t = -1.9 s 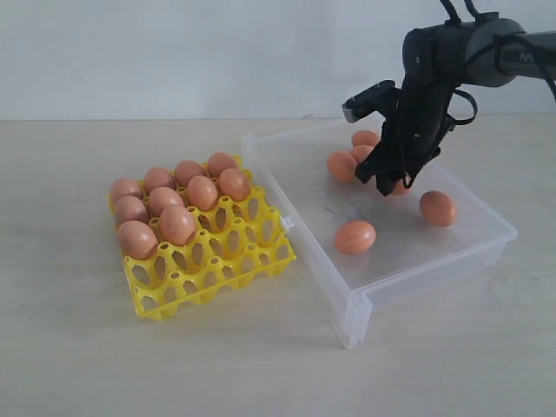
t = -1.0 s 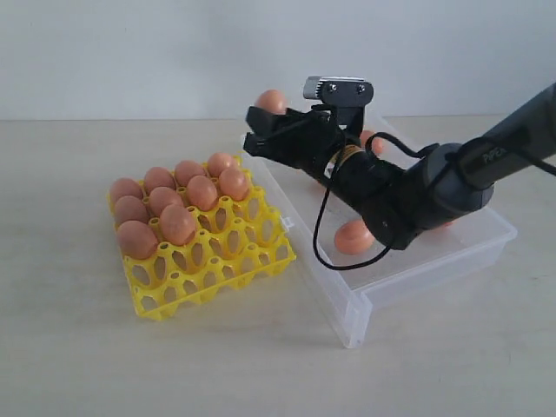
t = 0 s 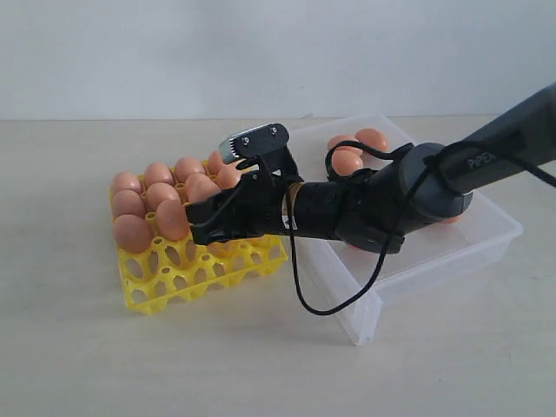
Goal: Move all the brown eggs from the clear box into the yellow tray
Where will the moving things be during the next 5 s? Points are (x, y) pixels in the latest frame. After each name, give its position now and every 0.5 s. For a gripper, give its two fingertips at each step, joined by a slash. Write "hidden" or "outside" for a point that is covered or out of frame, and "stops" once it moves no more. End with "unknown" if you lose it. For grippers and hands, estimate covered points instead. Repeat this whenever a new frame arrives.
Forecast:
brown egg: (205, 196) (211, 190) (182, 192) hidden hidden hidden hidden hidden hidden (195, 211) (195, 211)
yellow egg tray: (195, 234) (195, 234) (192, 235) (192, 235) (189, 235) (188, 235) (188, 235) (188, 235) (185, 233) stops
robot's right gripper: (191, 214)/(216, 201) (198, 205)/(225, 196) (171, 210)/(200, 198) (190, 218)/(219, 206) (186, 224)/(215, 214) (187, 205)/(230, 192) (193, 226)/(193, 226) (187, 212)/(188, 212) (198, 210)/(198, 210) (439, 195)/(442, 194) (418, 206)/(449, 191)

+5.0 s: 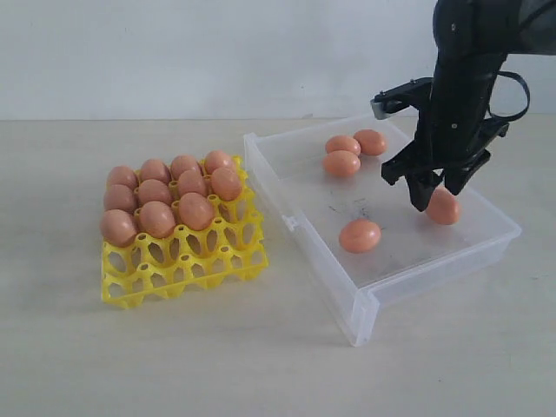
brown egg: (442, 207) (442, 208) (442, 208) (421, 195) hidden hidden hidden (230, 193) (232, 194) (231, 197) (232, 203)
brown egg: (360, 235) (361, 237) (367, 235) (366, 233) (367, 235) (367, 236) (367, 236) (367, 236) (366, 233) (366, 231) (378, 228)
brown egg: (342, 147) (342, 147) (346, 146) (346, 146) (346, 146) (346, 146) (346, 146) (346, 146) (348, 145) (348, 145) (353, 143)
clear plastic box: (379, 215) (379, 215) (385, 214) (385, 214) (385, 214) (385, 214) (385, 214) (385, 213) (387, 212) (387, 212) (394, 210)
robot's right gripper: (418, 206)/(449, 191) (420, 201)/(451, 190) (424, 211)/(455, 201) (386, 182)/(413, 179) (375, 146)/(405, 145) (259, 148)/(281, 136) (214, 200)/(236, 186) (220, 205)/(242, 191) (223, 207)/(245, 192) (224, 212)/(245, 196) (227, 203)/(257, 180)

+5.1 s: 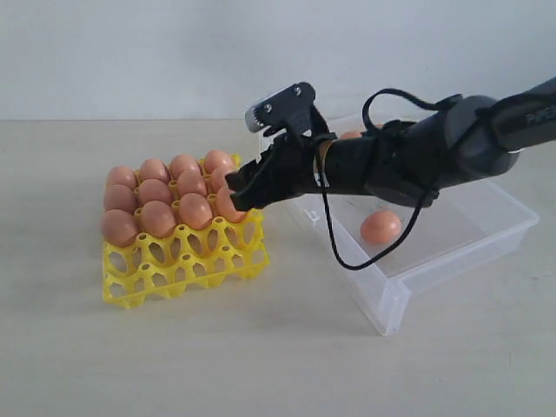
brown egg: (381, 228) (382, 230) (381, 228) (378, 226) (373, 224) (352, 200) hidden (212, 172) (115, 215) (124, 239) hidden
robot's right gripper: (231, 182)/(263, 160) (371, 194)/(398, 179) (344, 184)/(355, 159) (414, 250)/(398, 209) (383, 248)/(369, 204) (348, 187)/(370, 169) (357, 134)/(385, 137) (151, 189)/(177, 172) (84, 237)/(121, 235) (104, 246)/(142, 244) (103, 249)/(143, 245)

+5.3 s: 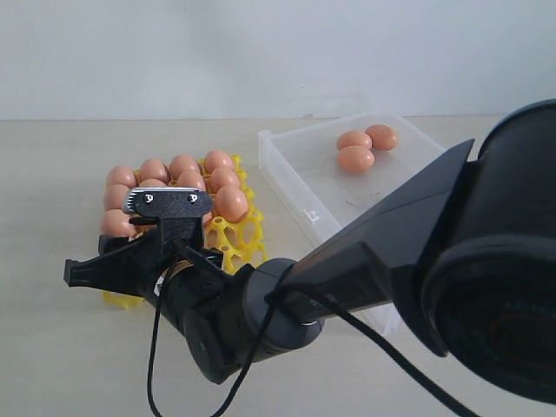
brown egg: (355, 158) (355, 158) (355, 158) (355, 158) (355, 158) (355, 159) (341, 145) hidden (310, 128) (149, 226) (162, 231)
robot's right gripper: (102, 245)/(143, 242) (59, 203)/(99, 189) (263, 241)/(276, 229) (350, 145)/(366, 107) (381, 170)/(385, 145) (361, 170)/(363, 136) (342, 160)/(351, 138) (339, 131)/(363, 130) (292, 136)/(315, 139) (138, 248)/(160, 227) (150, 248)/(176, 236)

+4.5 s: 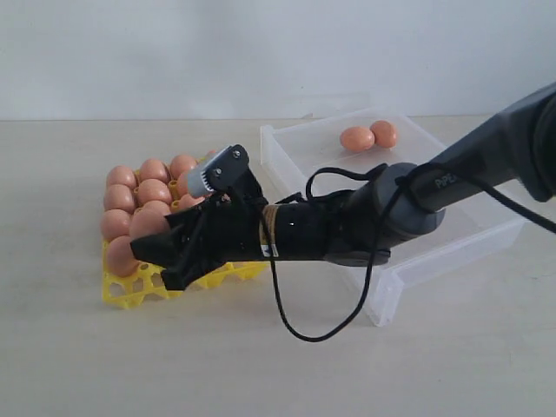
brown egg: (149, 226) (162, 231) (164, 234) (162, 238) (169, 246) (165, 242) stops
robot's right gripper: (138, 248)/(160, 227) (150, 248)/(176, 236) (152, 251)/(178, 240) (148, 245)/(181, 231) (132, 232)/(134, 230) (169, 254)/(169, 254) (118, 216)/(118, 216) (282, 125)/(282, 125) (436, 59)/(436, 59) (370, 135)/(396, 119) (367, 140)/(377, 123)

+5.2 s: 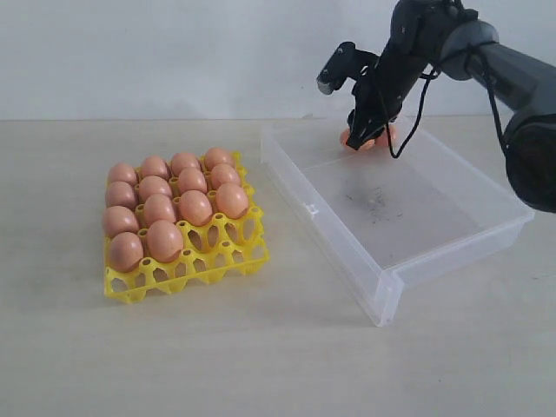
brown egg: (357, 139) (367, 145) (371, 146) (370, 144) (374, 147) (367, 136) (328, 89) hidden hidden hidden (331, 68)
clear plastic box: (393, 204) (393, 204) (393, 204) (393, 204) (393, 203) (394, 198) (385, 185) stops
robot's right gripper: (355, 141)/(365, 124) (348, 143)/(357, 125) (359, 133)/(378, 122) (353, 139)/(378, 124) (359, 149)/(379, 130) (353, 141)/(374, 130) (310, 87)/(334, 86) (276, 57)/(301, 53) (339, 44)/(364, 35) (427, 26)/(457, 21) (319, 78)/(343, 75)

